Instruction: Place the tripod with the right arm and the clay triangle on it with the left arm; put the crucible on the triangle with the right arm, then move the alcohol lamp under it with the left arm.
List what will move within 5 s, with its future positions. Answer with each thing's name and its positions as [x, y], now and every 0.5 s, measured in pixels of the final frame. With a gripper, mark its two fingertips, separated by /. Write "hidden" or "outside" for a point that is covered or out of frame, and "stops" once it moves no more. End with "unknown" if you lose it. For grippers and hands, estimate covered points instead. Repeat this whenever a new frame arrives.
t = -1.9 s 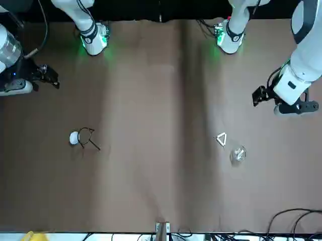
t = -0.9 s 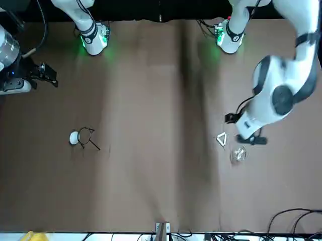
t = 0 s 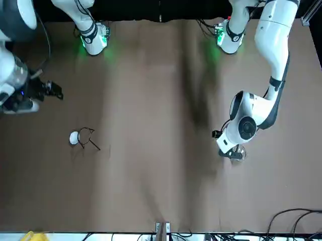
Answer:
black metal tripod: [88, 138] [88, 138] [88, 138] [88, 138] [88, 138] [88, 138] [89, 136] [104, 127] [124, 127] [144, 127] [164, 127]
white clay triangle: hidden [222, 139] [222, 139] [222, 139] [222, 139] [223, 140] [227, 141] [228, 142] [226, 140] [224, 138] [221, 137]
left gripper: [62, 99]/[63, 95] [67, 120]/[68, 116] [77, 137]/[77, 132] [81, 139]/[80, 135] [82, 138]/[81, 134] [81, 138]/[81, 135] [81, 136]/[81, 134] [100, 125]/[100, 122] [122, 123]/[122, 120] [144, 121]/[144, 119] [166, 120]/[167, 117]
right gripper: [213, 134]/[214, 138] [218, 135]/[220, 140] [219, 136]/[222, 141] [220, 136]/[222, 140] [221, 136]/[222, 139] [222, 137]/[223, 140] [224, 136]/[225, 138] [226, 134]/[227, 137] [224, 133]/[225, 136] [223, 132]/[224, 134] [221, 131]/[222, 133]

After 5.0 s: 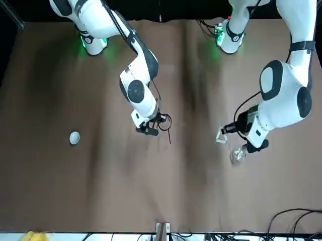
white clay triangle: [221, 137] [208, 131] [198, 127] [192, 128] [181, 131] [171, 127] [166, 124] [166, 122] stops
left gripper: [166, 120]/[167, 117] [168, 119]/[168, 116] [168, 119]/[169, 117] [168, 123]/[170, 117] [165, 121]/[167, 115] [147, 121]/[149, 115] [126, 123]/[127, 117] [106, 124]/[107, 119] [90, 123]/[90, 118] [78, 123]/[78, 119] [71, 125]/[71, 121]
right gripper: [221, 131]/[222, 133] [209, 125]/[210, 128] [199, 122]/[200, 125] [193, 123]/[194, 126] [181, 126]/[182, 128] [171, 121]/[172, 124] [166, 118]/[167, 121] [166, 117]/[166, 120] [167, 115]/[168, 118] [167, 114]/[168, 118] [171, 119]/[172, 124]

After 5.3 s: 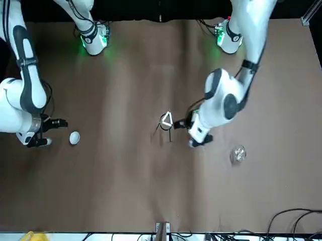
white crucible: [74, 138] [74, 138] [74, 138] [76, 137] [81, 133] [86, 128] [94, 123] [111, 118] [139, 117] [158, 117] [167, 117]
left gripper: [67, 127]/[67, 122] [68, 132]/[68, 128] [72, 136]/[71, 133] [75, 137]/[74, 134] [79, 133]/[79, 130] [83, 129]/[83, 126] [90, 125]/[90, 122] [107, 119]/[107, 116] [136, 116]/[136, 113] [154, 115]/[155, 112] [163, 115]/[164, 112]
right gripper: [174, 123]/[175, 129] [203, 138]/[205, 144] [229, 147]/[231, 153] [249, 147]/[250, 156] [256, 148]/[261, 160] [263, 149]/[273, 164] [268, 150]/[279, 168] [265, 151]/[274, 170] [256, 147]/[264, 166] [247, 146]/[254, 165] [238, 147]/[244, 166]

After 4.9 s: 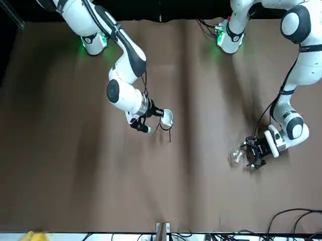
glass alcohol lamp: [237, 156] [236, 156] [229, 156] [213, 148] [197, 140] [182, 133] [177, 129] [176, 128] [176, 131] stops
left gripper: [163, 115]/[164, 111] [164, 117]/[164, 113] [164, 117]/[165, 114] [158, 122]/[159, 118] [153, 126]/[154, 121] [141, 130]/[142, 125] [107, 132]/[109, 127] [82, 124]/[83, 119] [65, 105]/[67, 100] [54, 90]/[56, 85] [55, 87]/[57, 82]
right gripper: [241, 147]/[247, 166] [231, 147]/[238, 166] [224, 149]/[230, 166] [209, 140]/[213, 158] [193, 132]/[195, 149] [179, 124]/[180, 142] [175, 120]/[176, 138] [174, 119]/[174, 137] [176, 121]/[177, 140] [182, 124]/[182, 143] [183, 126]/[184, 143]

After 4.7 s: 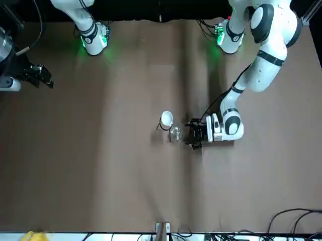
glass alcohol lamp: [176, 133] [176, 133] [175, 132] [173, 130] [169, 128] [166, 127] stops
left gripper: [52, 88]/[53, 83] [58, 86]/[60, 81] stops
right gripper: [185, 125]/[185, 144] [182, 126]/[182, 143] [179, 124]/[179, 140] [176, 122]/[176, 137] [173, 120]/[171, 135] [171, 119]/[169, 134] [179, 124]/[178, 142] [193, 129]/[196, 148] [209, 127]/[216, 146] [226, 126]/[236, 144] [242, 115]/[249, 129]

